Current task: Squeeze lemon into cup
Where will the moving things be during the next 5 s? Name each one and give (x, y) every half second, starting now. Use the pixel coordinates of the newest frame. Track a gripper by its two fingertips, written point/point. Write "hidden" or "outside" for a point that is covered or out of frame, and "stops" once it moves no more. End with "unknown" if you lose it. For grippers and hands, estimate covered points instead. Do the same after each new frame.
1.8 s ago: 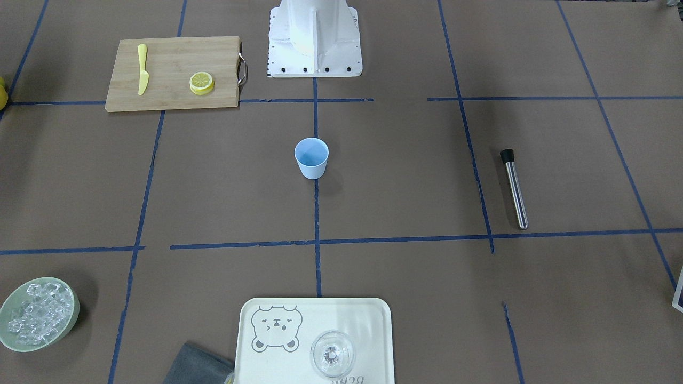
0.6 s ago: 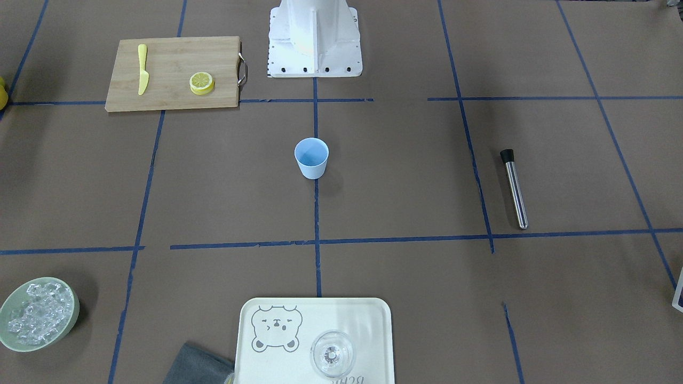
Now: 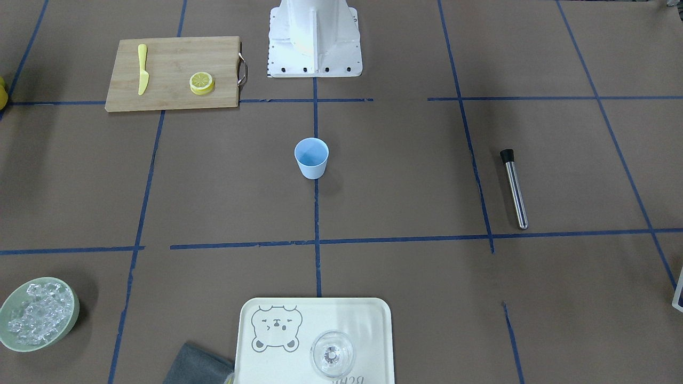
robot's right gripper: outside outside outside (61, 89)/(15, 105) (150, 81)/(109, 90) (190, 70)/(153, 74) (214, 69)/(179, 71) (224, 77)/(191, 78) (219, 80)/(187, 81) (218, 84)/(186, 85) (217, 86)/(189, 87)

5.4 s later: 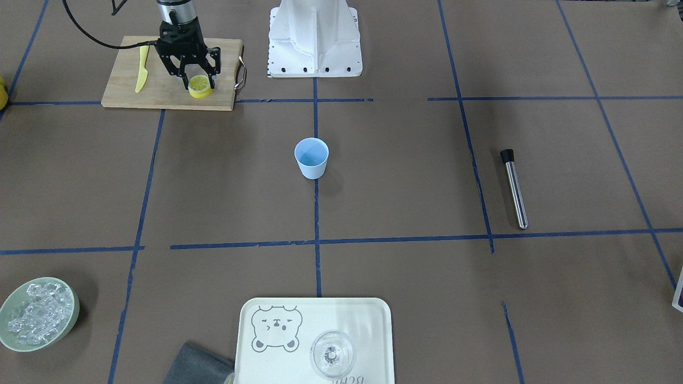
lemon slice: (200, 84) (208, 82) (217, 80) (232, 82) (266, 101) (300, 119) (304, 126) (308, 134) (311, 143) (311, 154) (312, 161)
lemon slice: (200, 87) (206, 91) (213, 94) (218, 96) stops
robot's right gripper: (213, 89)/(190, 90) (215, 85)/(192, 86) (214, 86)/(197, 87) (240, 89)/(228, 89) (273, 105)/(260, 104) (307, 130)/(293, 129) (313, 139)/(299, 137) (314, 144)/(304, 143) (329, 142)/(291, 138) (327, 143)/(284, 140) (267, 175)/(219, 178)

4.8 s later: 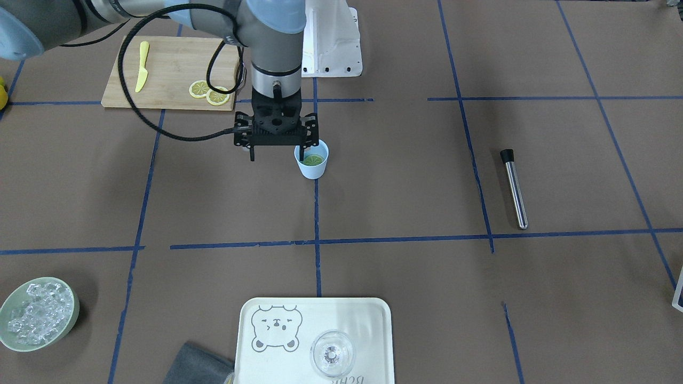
robot's left gripper: outside outside outside outside outside (649, 181)/(606, 160) (604, 188)/(564, 175) (564, 203)/(533, 199) (533, 212)/(509, 209) (518, 211)/(503, 209) (516, 212)/(504, 209)
robot's right gripper: (293, 164)/(247, 165) (174, 197)/(117, 206) (19, 190)/outside outside outside outside outside outside stops

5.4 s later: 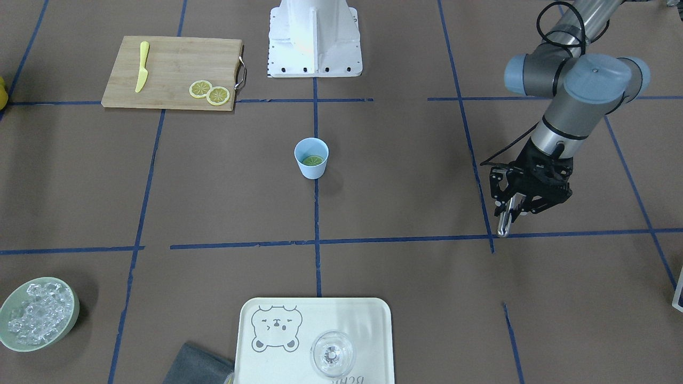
steel muddler with black tip: (512, 203) (460, 180) (409, 157) (361, 141) (319, 129) (300, 127) (299, 130) (303, 137) (306, 143) (310, 150) (313, 155)
robot's left gripper: (506, 223)/(493, 218) (464, 222)/(451, 214) (390, 165)/(380, 153) (328, 124)/(321, 111) (299, 126)/(292, 113) (287, 130)/(280, 118) (291, 136)/(284, 124) (295, 142)/(288, 131) (301, 153)/(294, 143) (296, 146)/(289, 135) (298, 139)/(290, 128)

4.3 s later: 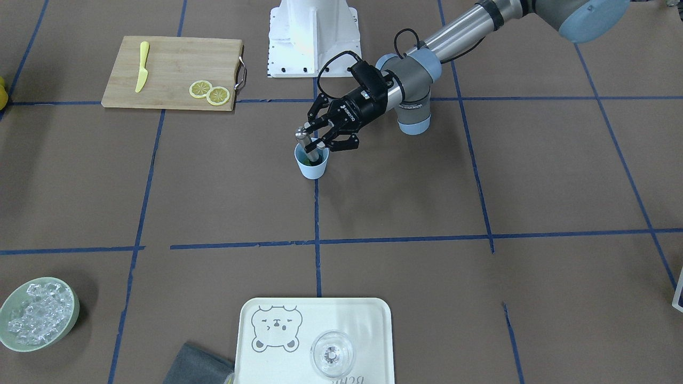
steel muddler with black tip: (308, 147) (311, 153) (314, 158) (335, 177) (390, 195) (464, 193) (515, 192) (521, 197) stops
robot's left gripper: (299, 151)/(292, 141) (296, 140)/(288, 129) (304, 149)/(295, 137) (325, 194)/(312, 184) (387, 222)/(373, 216) (471, 218)/(457, 213) (523, 212)/(509, 211) (532, 218)/(519, 219) (529, 219)/(517, 220) (529, 214)/(517, 215) (531, 212)/(518, 213)

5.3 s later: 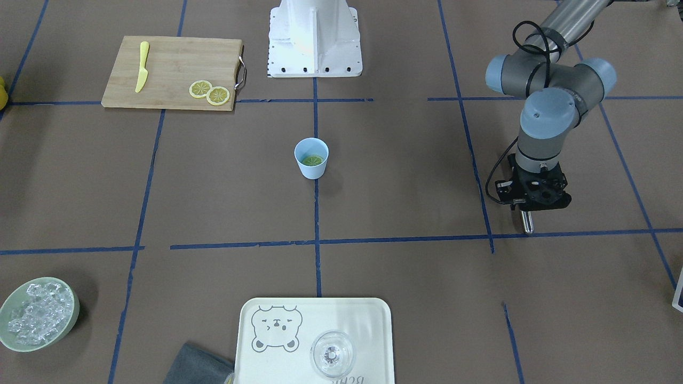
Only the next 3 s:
robot's left gripper: (536, 208)/(516, 210) (539, 196)/(497, 193) (665, 196)/(610, 185) outside outside outside outside

